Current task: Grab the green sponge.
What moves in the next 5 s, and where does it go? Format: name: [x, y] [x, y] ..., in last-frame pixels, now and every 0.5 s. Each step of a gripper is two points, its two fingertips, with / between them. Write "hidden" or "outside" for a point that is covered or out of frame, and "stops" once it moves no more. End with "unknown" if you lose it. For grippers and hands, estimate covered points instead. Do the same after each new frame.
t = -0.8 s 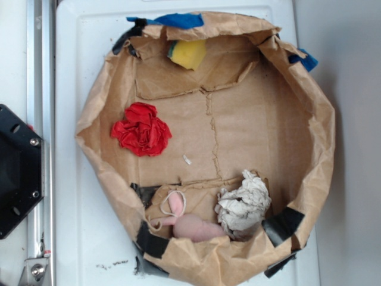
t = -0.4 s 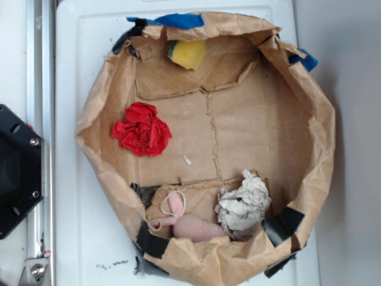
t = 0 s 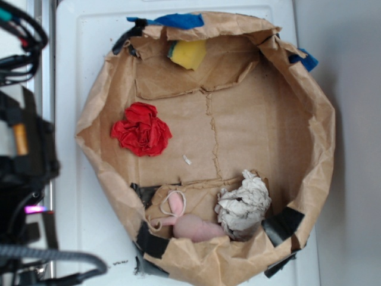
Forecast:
robot's right gripper: [30, 127]/[45, 219] [93, 129]/[127, 202] [130, 125]/[175, 182] [158, 105]/[201, 160] [170, 98]/[217, 146] [207, 75]/[261, 104] [187, 76]/[241, 97] [179, 58]/[234, 75] [162, 51]/[216, 64] [162, 47]/[214, 57] [169, 45]/[221, 54]

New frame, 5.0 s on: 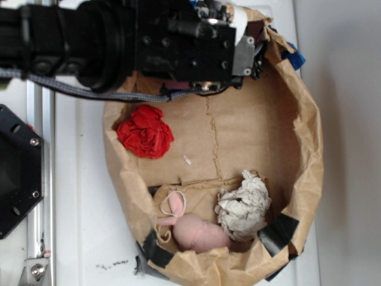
robot's right gripper: [169, 45]/[221, 54] [167, 46]/[219, 56] [165, 49]/[218, 59] [163, 53]/[214, 63] [163, 55]/[213, 65] [164, 54]/[213, 66] [177, 47]/[226, 49] [191, 43]/[228, 42] [195, 43]/[222, 43] [190, 59]/[212, 70] [179, 86]/[193, 105]

